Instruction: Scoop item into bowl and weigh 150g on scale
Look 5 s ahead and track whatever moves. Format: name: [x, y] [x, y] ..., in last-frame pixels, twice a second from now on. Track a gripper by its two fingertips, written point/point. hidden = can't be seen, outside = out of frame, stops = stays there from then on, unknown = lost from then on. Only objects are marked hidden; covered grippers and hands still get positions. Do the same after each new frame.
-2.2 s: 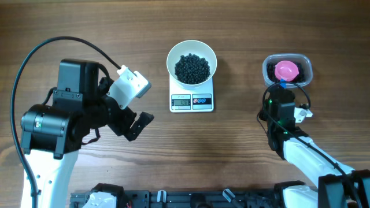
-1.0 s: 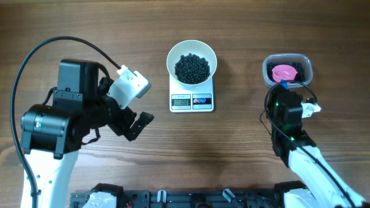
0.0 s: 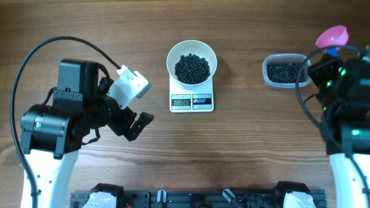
pink scoop with blue handle: [332, 40] [306, 49] [297, 74] [294, 73] [292, 73] [289, 72] [284, 72] [286, 72] [292, 73] [292, 70] [280, 60]
robot's right gripper: [327, 56]/[327, 56] [308, 57]/[308, 57] [299, 70]/[299, 70] [291, 73]/[292, 73] [286, 74]/[287, 74] [294, 77]/[295, 77] [289, 76]/[289, 76] [294, 77]/[294, 77] [304, 77]/[304, 78] [306, 78]/[306, 78] [297, 68]/[297, 69]

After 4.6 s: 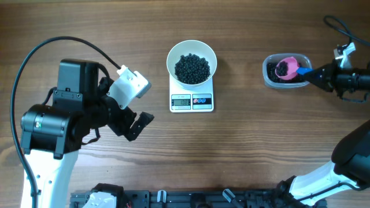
pink scoop with blue handle: [290, 69] [277, 57] [238, 49] [205, 47] [204, 47] [203, 47] [203, 45] [207, 44] [210, 42] [201, 46] [199, 46]
robot's right gripper: [305, 76]/[305, 76] [291, 66]/[291, 66] [255, 58]/[255, 58] [222, 55]/[222, 55] [217, 56]/[217, 56] [214, 55]/[215, 55] [214, 54]/[215, 54] [217, 53]/[218, 52] [219, 52]/[220, 51] [211, 56]/[212, 56] [209, 56]/[210, 55]

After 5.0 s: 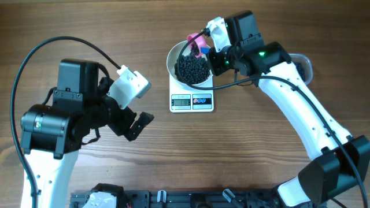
pink scoop with blue handle: [199, 46] [199, 45] [200, 46] [202, 47] [202, 47] [203, 47] [209, 43] [216, 38] [270, 47] hidden hidden
robot's right gripper: [209, 56]/[210, 55] [209, 57]/[210, 56] [211, 56]/[211, 56] [210, 58]/[210, 58] [210, 58]/[211, 58] [211, 59]/[212, 59] [211, 56]/[212, 56] [219, 47]/[220, 47] [282, 65]/[283, 64] [292, 76]/[293, 75] [295, 74]/[296, 74]

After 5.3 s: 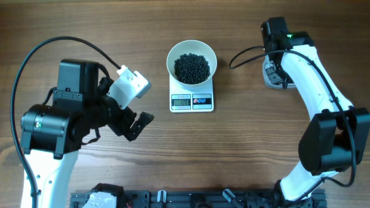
pink scoop with blue handle: hidden [286, 75] hidden [285, 73] [287, 74] [290, 74] [293, 73] [294, 73] [287, 54] [242, 39] [204, 47]
robot's right gripper: [290, 75]/[291, 74] [275, 78]/[276, 78] [275, 81]/[275, 80] [280, 82]/[281, 82] [290, 84]/[291, 85] [295, 85]/[295, 86] [299, 84]/[299, 84] [301, 83]/[301, 83] [296, 67]/[296, 68] [249, 54]/[250, 55] [214, 65]/[214, 65]

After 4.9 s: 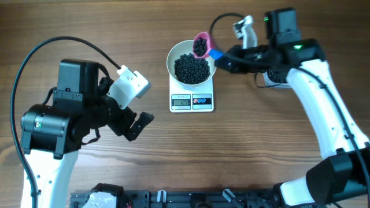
robot's right gripper: [216, 64]/[216, 64] [209, 66]/[210, 66] [211, 67]/[212, 66] [209, 65]/[210, 65] [210, 67]/[210, 67] [209, 66]/[210, 66] [209, 66]/[210, 66] [207, 67]/[208, 67] [210, 66]/[210, 66] stops

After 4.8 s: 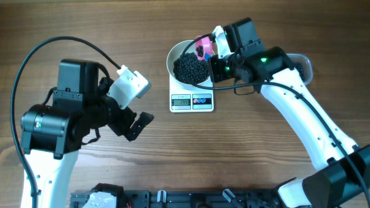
pink scoop with blue handle: [205, 50] [205, 48] [208, 50] [204, 50] [205, 54] [205, 58] [203, 51] [204, 52] [205, 51] [205, 47] [205, 47]

